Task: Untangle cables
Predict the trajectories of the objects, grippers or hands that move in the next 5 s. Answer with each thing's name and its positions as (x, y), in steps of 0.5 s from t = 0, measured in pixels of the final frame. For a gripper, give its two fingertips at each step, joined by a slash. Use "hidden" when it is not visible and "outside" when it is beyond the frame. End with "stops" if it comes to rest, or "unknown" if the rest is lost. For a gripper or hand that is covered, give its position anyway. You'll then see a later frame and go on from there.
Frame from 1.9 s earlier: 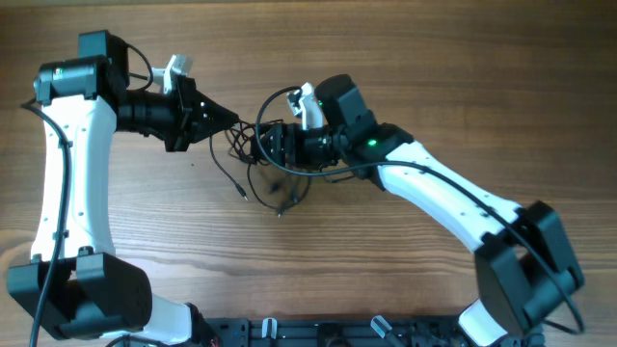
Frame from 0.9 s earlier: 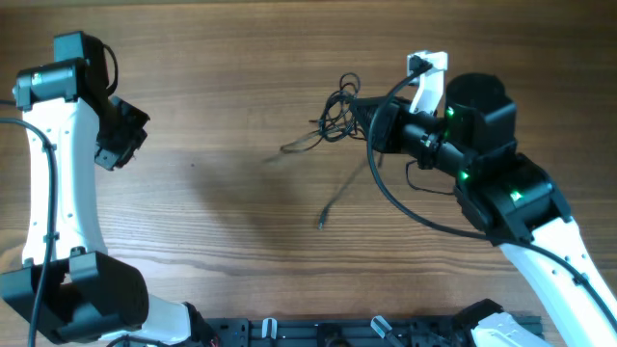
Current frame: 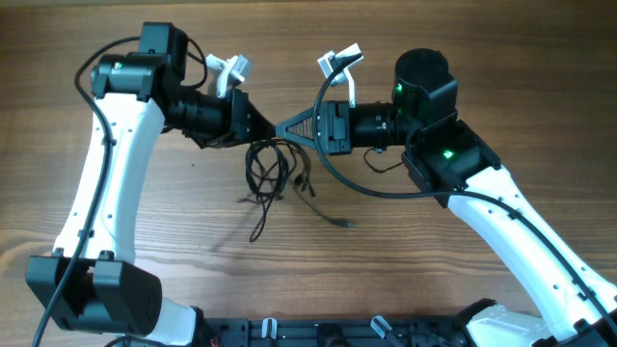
tangled black cables: (278, 180) (270, 174) (266, 177) (268, 160) (245, 165) (264, 160) (269, 150) (272, 145) (266, 156) stops
robot's left gripper: (273, 133)/(274, 132) (219, 125)/(219, 125) (249, 118)/(249, 118) (169, 140)/(169, 139) (203, 121)/(203, 121) (238, 113)/(238, 113) (218, 125)/(218, 125) (175, 142)/(175, 142) (197, 131)/(207, 121) (238, 136)/(261, 123) (237, 141)/(272, 123)
robot's right gripper: (278, 130)/(278, 130) (341, 127)/(349, 131) (250, 159)/(256, 159) (290, 143)/(290, 143) (310, 125)/(317, 126) (282, 162)/(291, 163) (291, 145)/(292, 145) (336, 132)/(337, 133) (319, 137)/(361, 149) (345, 124)/(391, 138) (346, 124)/(392, 138)

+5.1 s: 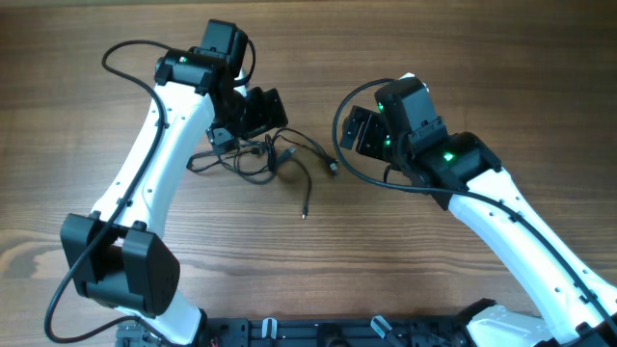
tangled black cables: (264, 160) (264, 160) (264, 160) (265, 160) (268, 165) (272, 169) (270, 172) (267, 174) (265, 176) (272, 174) (278, 172)
robot's left gripper: (240, 144)/(283, 124) (250, 132)/(268, 124) (268, 136)/(279, 130) (274, 135)/(274, 134) (275, 124)/(275, 124) (282, 128)/(282, 128) (289, 130)/(289, 130) (276, 130)/(276, 130) (261, 131)/(261, 131) (230, 138)/(230, 138) (227, 143)/(239, 110)
robot's right gripper: (346, 124)/(392, 138) (334, 133)/(377, 150) (335, 145)/(379, 163) (335, 147)/(379, 165) (294, 152)/(321, 148) (286, 161)/(310, 152) (299, 154)/(311, 149) (297, 158)/(298, 158) (293, 161)/(293, 160) (327, 120)/(328, 120) (292, 133)/(292, 133)

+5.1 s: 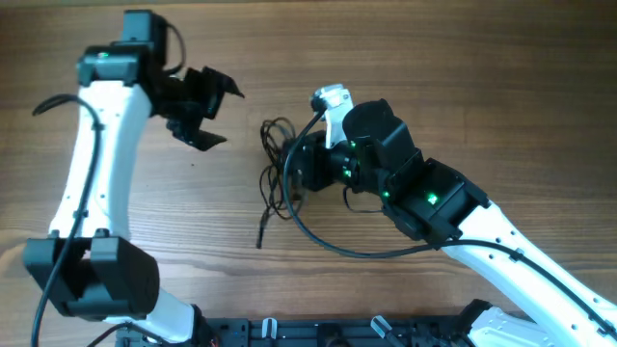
tangled black cables: (280, 172) (260, 179) (264, 179) (266, 178) (260, 175) (260, 173) (261, 176) (258, 184) (274, 182) (266, 169) (259, 160)
robot's left gripper: (226, 138)/(242, 99) (227, 151)/(243, 118) (231, 151)/(240, 132) (237, 140)/(237, 140) (235, 147)/(241, 132) (237, 145)/(243, 131) (240, 137)/(240, 137) (213, 146)/(221, 116) (214, 145)/(221, 121) (219, 146)/(229, 118) (243, 137)/(249, 124)
robot's right gripper: (286, 144)/(287, 144) (259, 154)/(259, 154) (262, 141)/(262, 141) (260, 145)/(260, 145) (257, 143)/(257, 143) (250, 144)/(250, 143) (249, 146)/(249, 146) (252, 144)/(253, 143) (267, 159)/(267, 158) (252, 133)/(252, 133) (263, 106)/(264, 106)

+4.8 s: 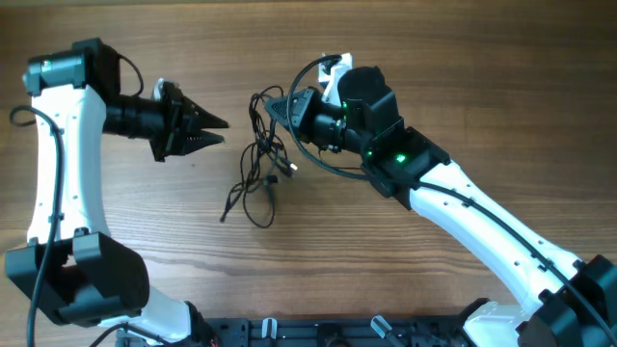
tangled black cables: (262, 159) (255, 162) (257, 169) (297, 155) (305, 146) (320, 192) (320, 191) (279, 144) (266, 136) (271, 148) (276, 181)
robot's left gripper: (224, 137)/(228, 126) (254, 139)/(265, 122) (262, 132)/(262, 132) (230, 120)/(230, 120) (171, 148)/(171, 148) (192, 147)/(204, 127) (221, 153)/(262, 123) (231, 152)/(270, 121) (248, 134)/(250, 132) (223, 144)/(260, 116) (234, 129)/(257, 105)
robot's right gripper: (268, 105)/(268, 105) (256, 111)/(256, 111) (270, 123)/(270, 124) (347, 124)/(348, 125) (355, 84)/(357, 86) (314, 149)/(353, 162) (341, 169)/(375, 171) (305, 149)/(305, 149) (311, 106)/(311, 106) (285, 82)/(285, 82) (278, 114)/(278, 114)

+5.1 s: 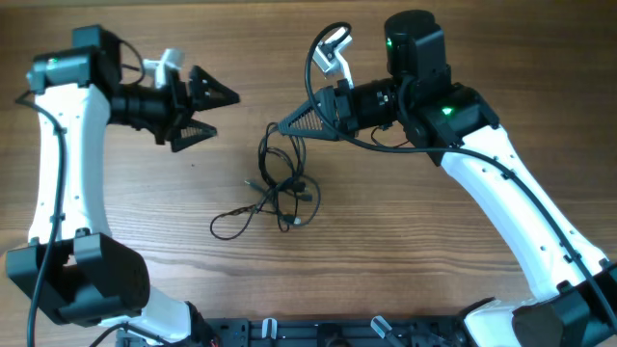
tangled black cables: (277, 188) (271, 192) (270, 192) (278, 182) (275, 175) (274, 165) (277, 147) (285, 108) (289, 122) (245, 147) (242, 149)
robot's left gripper: (218, 130)/(239, 100) (252, 143)/(271, 131) (250, 146)/(275, 138) (255, 143)/(270, 141) (246, 122)/(246, 122) (255, 130)/(255, 130) (254, 133)/(254, 133) (225, 132)/(225, 132) (185, 137)/(185, 137) (216, 123)/(216, 123) (198, 130)/(198, 130)
robot's right gripper: (281, 128)/(281, 128) (265, 158)/(265, 158) (268, 142)/(268, 142) (274, 132)/(274, 132) (281, 121)/(303, 126) (265, 142)/(288, 145) (260, 142)/(261, 142) (272, 68)/(272, 68) (333, 104)/(333, 105) (295, 126)/(327, 128) (247, 127)/(266, 132)

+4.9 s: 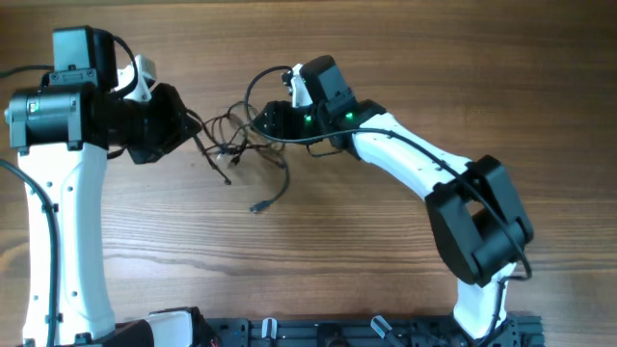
tangled black cables: (243, 148) (240, 149) (265, 89) (233, 161) (245, 166) (247, 159) (269, 121) (290, 85) (312, 133) (266, 150) (268, 150)
robot's left gripper: (198, 127)/(198, 127) (199, 133)/(199, 133) (151, 140)/(151, 140) (215, 120)/(215, 120) (249, 128)/(249, 128) (245, 129)/(245, 129) (198, 134)/(198, 134) (166, 136)/(166, 136) (182, 115)/(182, 115) (171, 136)/(185, 114) (228, 156)/(265, 145)
robot's right gripper: (253, 127)/(274, 131) (233, 141)/(239, 144) (283, 65)/(283, 65) (291, 111)/(324, 107) (230, 128)/(251, 138) (209, 154)/(216, 158) (279, 75)/(279, 75) (368, 39)/(368, 39) (423, 122)/(423, 122) (369, 136)/(404, 142) (333, 126)/(375, 134)

